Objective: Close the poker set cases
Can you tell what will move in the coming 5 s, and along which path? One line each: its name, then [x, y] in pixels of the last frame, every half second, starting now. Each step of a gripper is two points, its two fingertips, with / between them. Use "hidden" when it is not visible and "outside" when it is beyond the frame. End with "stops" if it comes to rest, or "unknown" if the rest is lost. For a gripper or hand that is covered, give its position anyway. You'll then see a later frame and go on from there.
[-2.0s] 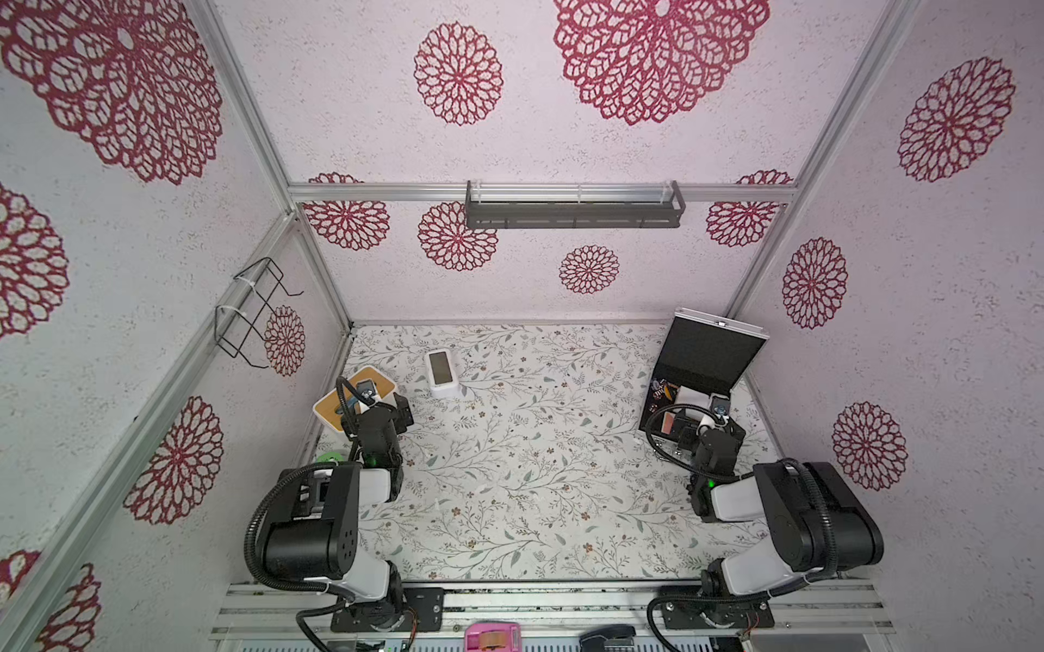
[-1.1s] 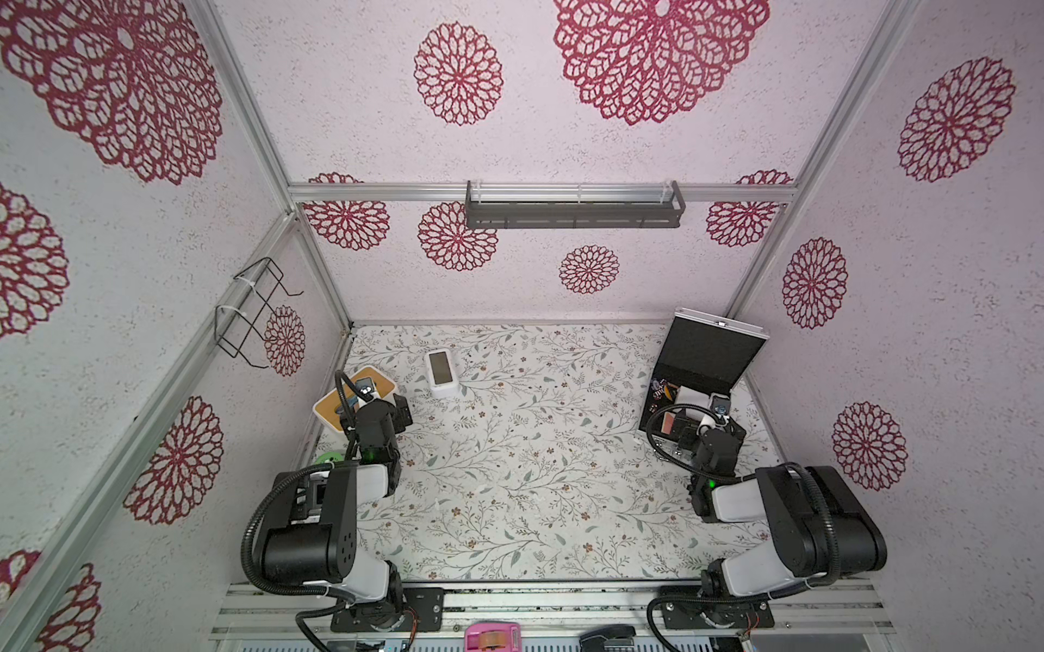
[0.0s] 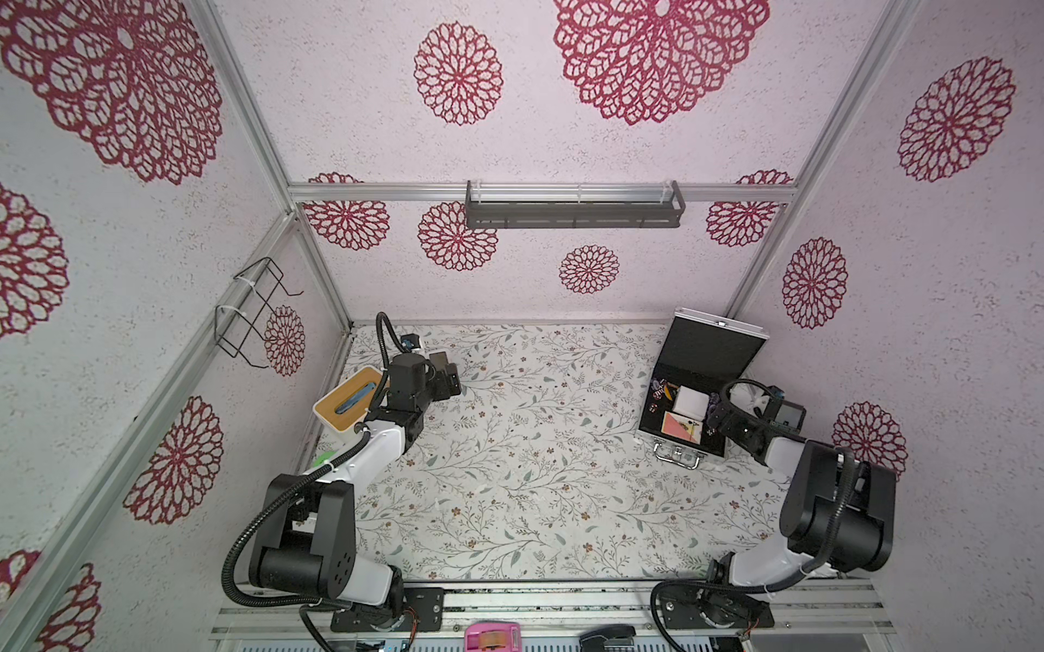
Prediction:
silver poker set case: [698, 381] [689, 381] [660, 381] [625, 386] [572, 394] [549, 399] [541, 399] [540, 399] [540, 402] [539, 421] [538, 425]
robot's left gripper: [418, 374]/[455, 367] [418, 374]/[455, 367] [424, 377]/[461, 371] [438, 379]/[475, 375] [447, 383]/[484, 379] [444, 387]/[481, 382] [441, 396]/[478, 391] [452, 414]/[483, 406] [454, 424]/[484, 416] [444, 420]/[475, 410] [444, 411]/[475, 401]
robot's right gripper: [711, 410]/[742, 432] [698, 391]/[726, 410] [655, 388]/[684, 398] [629, 392]/[655, 400] [579, 401]/[604, 408] [566, 423]/[592, 429] [557, 437]/[583, 443] [592, 352]/[616, 359] [580, 322]/[595, 328] [568, 341]/[581, 347] [570, 371]/[584, 377]

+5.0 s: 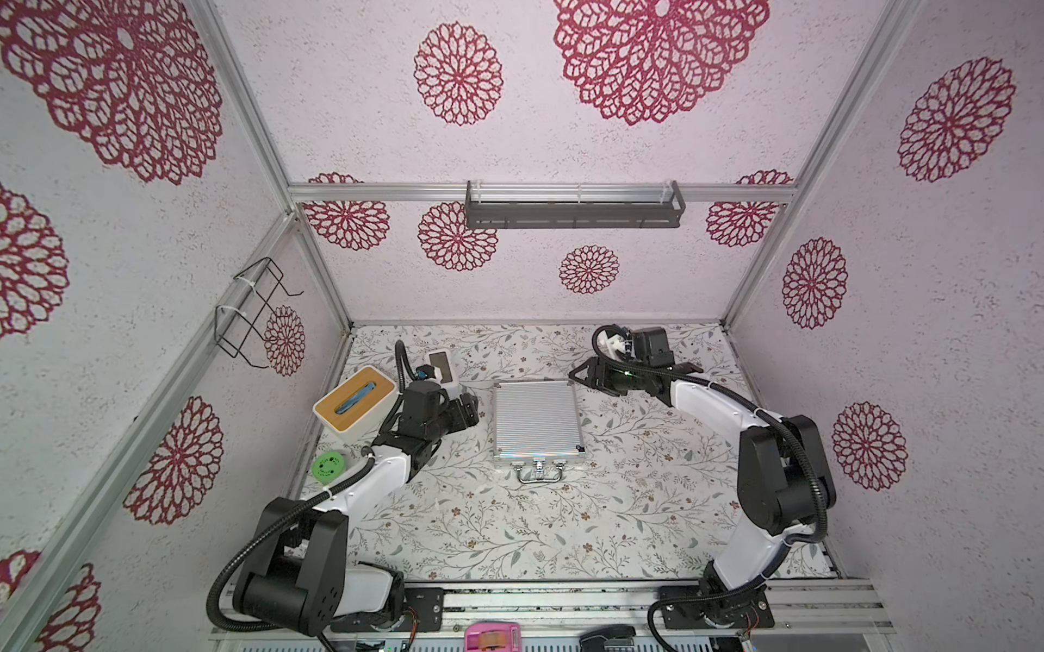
silver poker set case: [538, 425] [540, 425] [557, 423] [561, 422] [561, 422] [550, 419] stops
robot's left gripper: [446, 410]/[477, 401] [490, 444]/[520, 437] [514, 449]/[546, 445] [499, 356]/[532, 357] [521, 380]/[547, 385] [508, 396]/[533, 401] stops
robot's right gripper: [571, 374]/[585, 380] [586, 417]/[611, 426] [598, 428]/[623, 437] [600, 439]/[621, 451] [591, 444]/[612, 457] [582, 425]/[602, 436] [583, 444]/[603, 454] [573, 465]/[592, 475] [571, 461]/[584, 469] stops

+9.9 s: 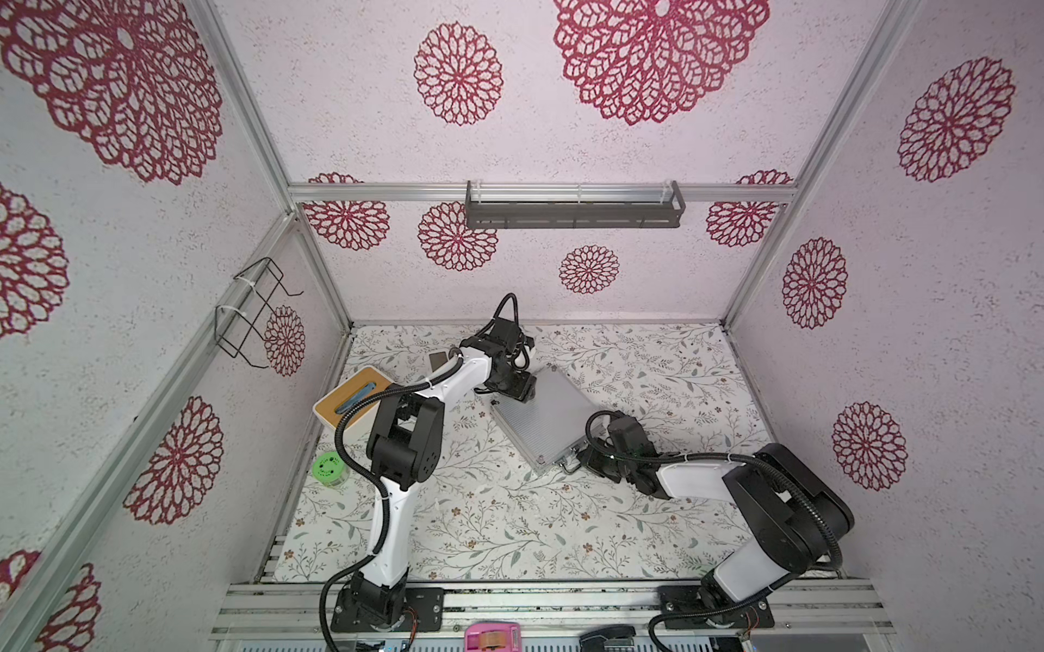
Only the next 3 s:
robot's left gripper: [513, 390]/[533, 398] [513, 389]/[533, 397] [489, 387]/[517, 395] [450, 381]/[489, 386] [383, 397]/[425, 391] [348, 399]/[391, 387] [353, 414]/[393, 401]
robot's right gripper: [578, 456]/[579, 457] [577, 454]/[581, 456] [585, 446]/[601, 453] [608, 415]/[644, 422] [657, 401]/[700, 403] [666, 413]/[708, 415] [669, 414]/[712, 418]

